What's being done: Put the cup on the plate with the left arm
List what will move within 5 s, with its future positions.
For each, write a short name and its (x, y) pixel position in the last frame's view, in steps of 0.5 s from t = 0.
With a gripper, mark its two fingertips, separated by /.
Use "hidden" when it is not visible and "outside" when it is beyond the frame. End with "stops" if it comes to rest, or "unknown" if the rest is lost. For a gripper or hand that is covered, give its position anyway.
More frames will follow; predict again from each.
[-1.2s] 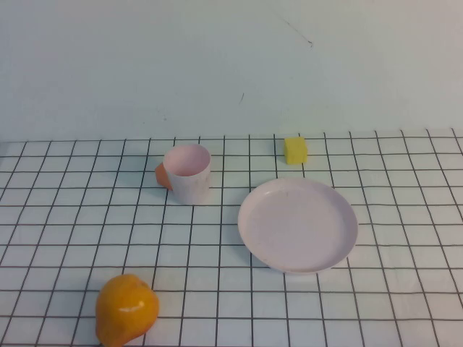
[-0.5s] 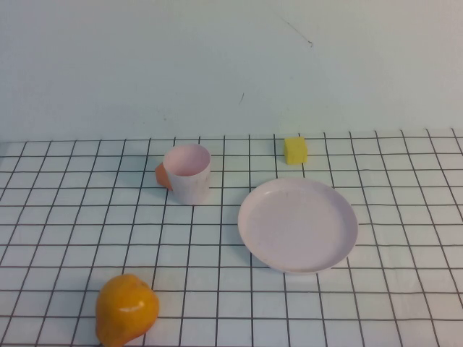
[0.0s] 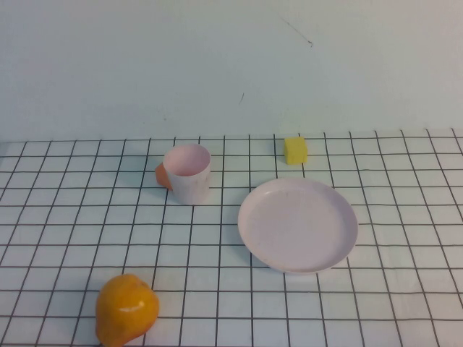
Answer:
robot's left gripper: outside outside outside outside outside outside outside outside (25, 167)/(68, 166) (120, 113)/(155, 115) (150, 147)/(180, 153)

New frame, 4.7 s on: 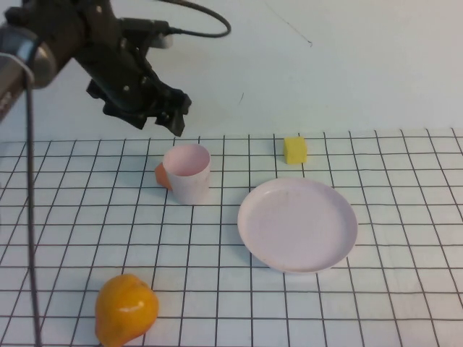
pink cup: (188, 174) (188, 174) (231, 158) (285, 196) (295, 207) stops
robot's left gripper: (143, 123)/(176, 128) (155, 162)/(177, 166) (213, 156)/(214, 157) (279, 186)/(280, 187) (275, 187)/(287, 194) (250, 105)/(254, 107) outside outside outside outside outside

